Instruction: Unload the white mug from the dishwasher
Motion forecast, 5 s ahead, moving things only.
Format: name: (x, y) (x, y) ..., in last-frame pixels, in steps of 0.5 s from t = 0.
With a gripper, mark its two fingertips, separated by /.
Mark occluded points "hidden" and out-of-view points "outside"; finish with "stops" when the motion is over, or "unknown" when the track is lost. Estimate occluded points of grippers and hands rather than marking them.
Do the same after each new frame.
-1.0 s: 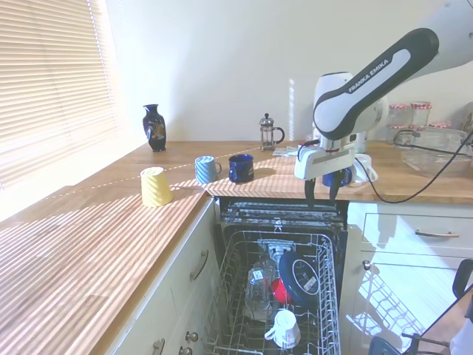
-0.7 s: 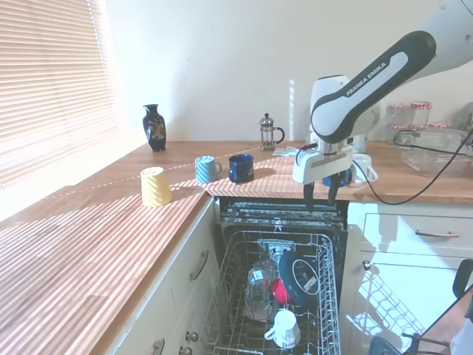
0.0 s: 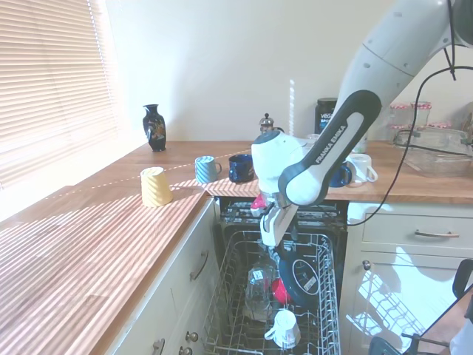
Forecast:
white mug: (284, 330) (284, 330) (284, 330) (284, 330) (286, 330) (288, 330) (290, 330) (291, 328) (288, 322) (275, 293) (260, 230)
robot gripper: (285, 260)/(295, 240) (285, 297)/(286, 274) (273, 315)/(271, 292) (275, 332)/(271, 309) (287, 348)/(281, 325) (290, 345)/(284, 325) (286, 341)/(283, 334) (285, 338)/(283, 332) (279, 330)/(277, 325) (263, 299)/(263, 295) (247, 234)/(248, 230)

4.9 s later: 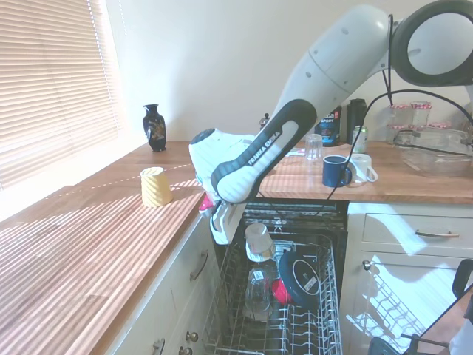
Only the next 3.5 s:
white mug: (259, 243) (266, 181) (281, 168) (284, 167) (281, 172) stops
robot gripper: (245, 246)/(247, 242) (251, 186)/(254, 183) (268, 171)/(271, 169) (273, 171)/(275, 169) (271, 176)/(274, 174) (271, 177)/(274, 175) (272, 176)/(277, 172) (272, 175)/(280, 169)

